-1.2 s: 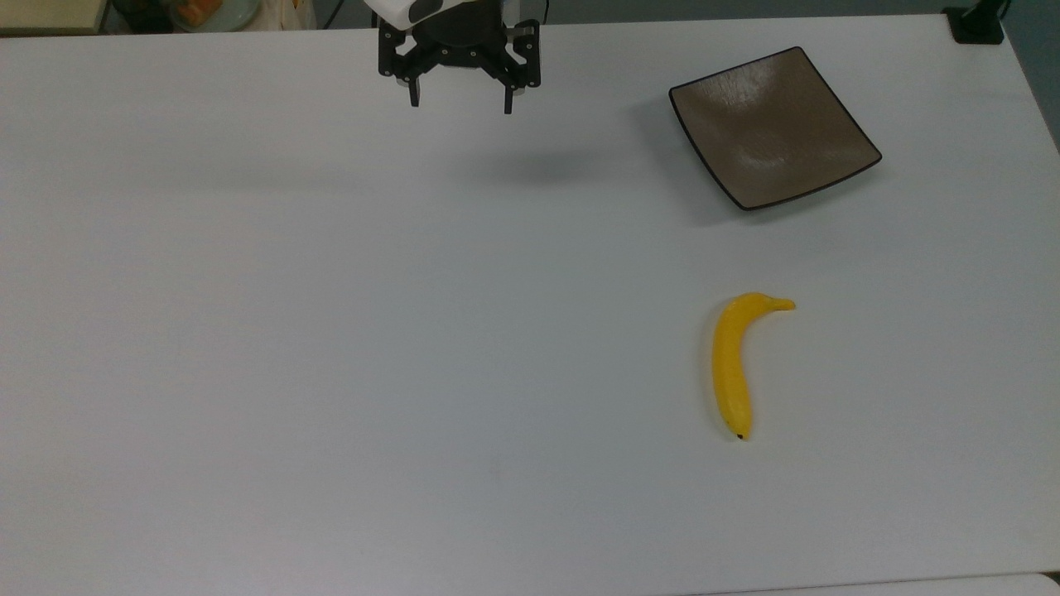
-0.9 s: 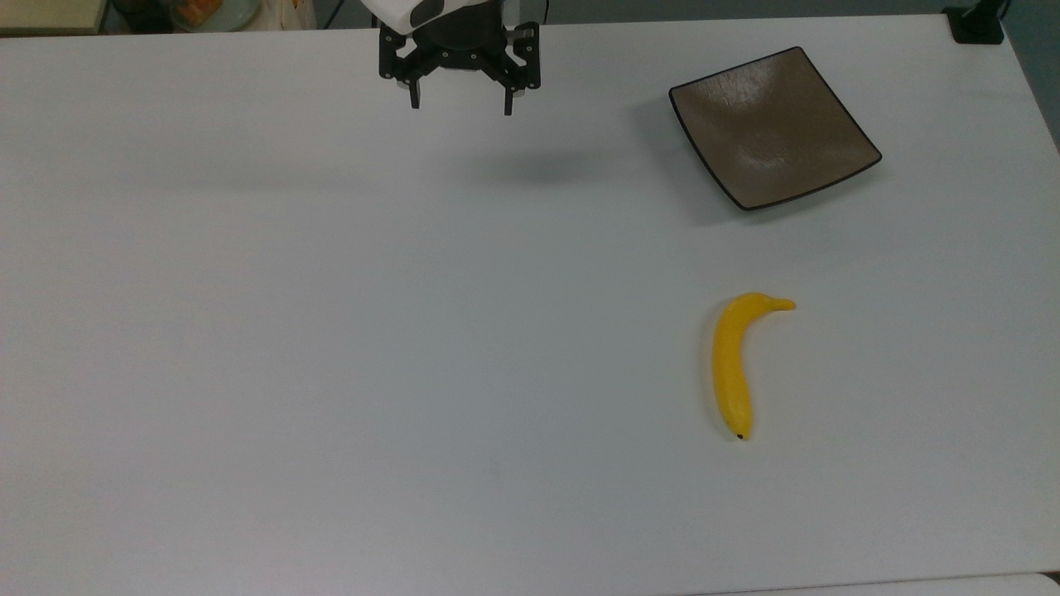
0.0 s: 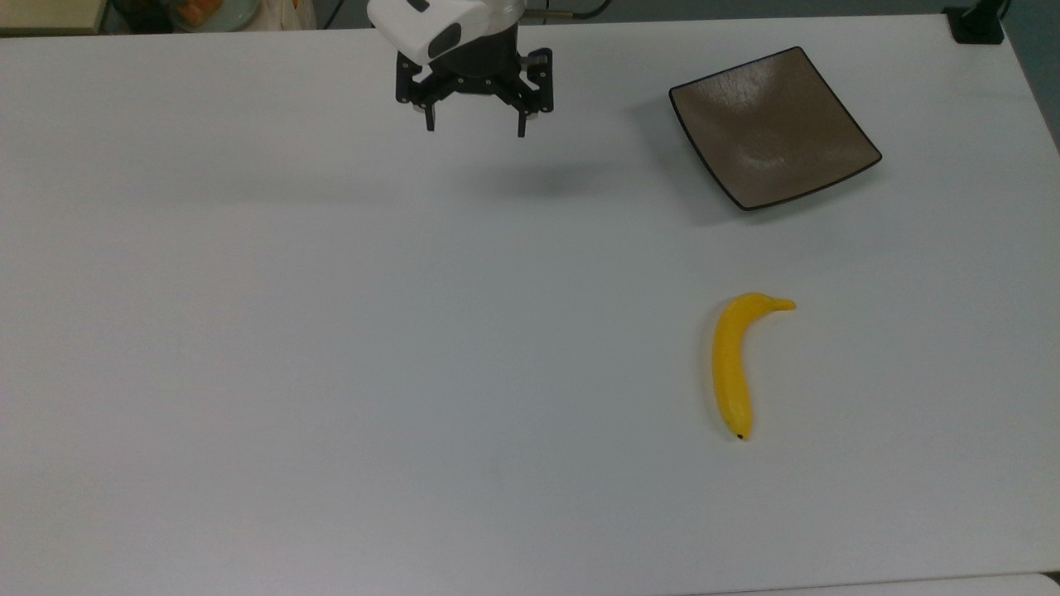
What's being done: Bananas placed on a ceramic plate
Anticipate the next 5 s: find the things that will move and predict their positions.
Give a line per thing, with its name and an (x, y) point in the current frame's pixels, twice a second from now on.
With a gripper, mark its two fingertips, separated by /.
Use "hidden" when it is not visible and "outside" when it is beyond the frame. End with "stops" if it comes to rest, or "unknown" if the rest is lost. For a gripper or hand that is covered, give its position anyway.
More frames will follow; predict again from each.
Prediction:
yellow banana: (737, 358) (737, 358) (737, 358) (737, 358) (737, 358) (728, 364) (728, 320) (741, 231) (788, 135) (782, 120) (746, 133)
gripper: (433, 123)/(516, 129) (551, 188)/(633, 200) (646, 250)/(726, 268) (683, 311)/(761, 329) (691, 339)/(762, 354) (705, 356)/(729, 361) (705, 342)/(732, 348) (713, 227)/(740, 228) (762, 126)/(788, 123) (762, 109)/(796, 105) (739, 107)/(813, 100)

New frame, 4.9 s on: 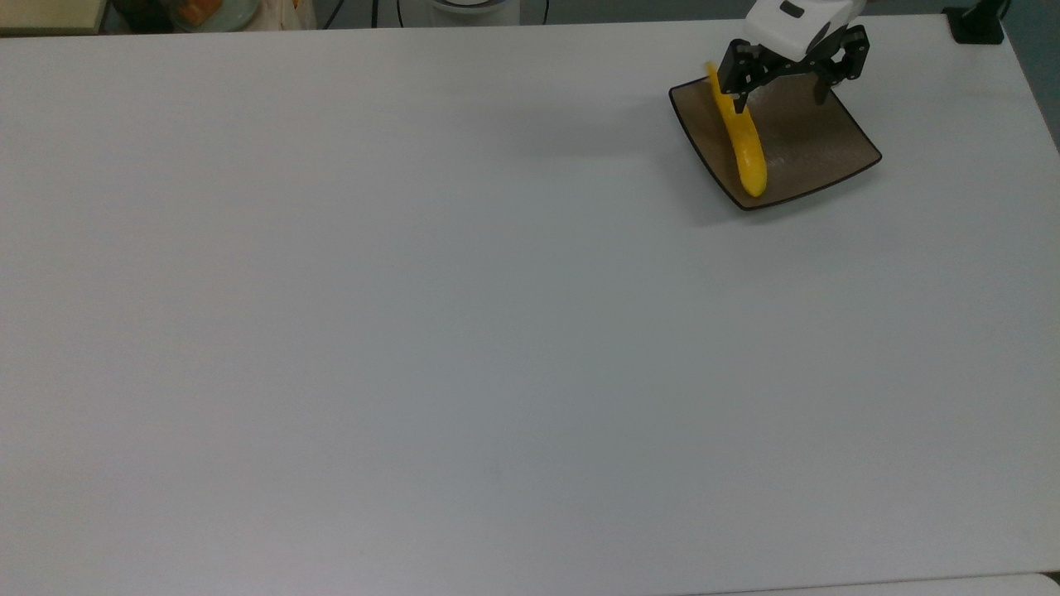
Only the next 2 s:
yellow banana: (740, 132) (765, 134) stops
gripper: (742, 106)/(815, 99) (647, 120)/(719, 115) (492, 95)/(576, 96) (439, 83)/(525, 85) (421, 85)/(506, 88)

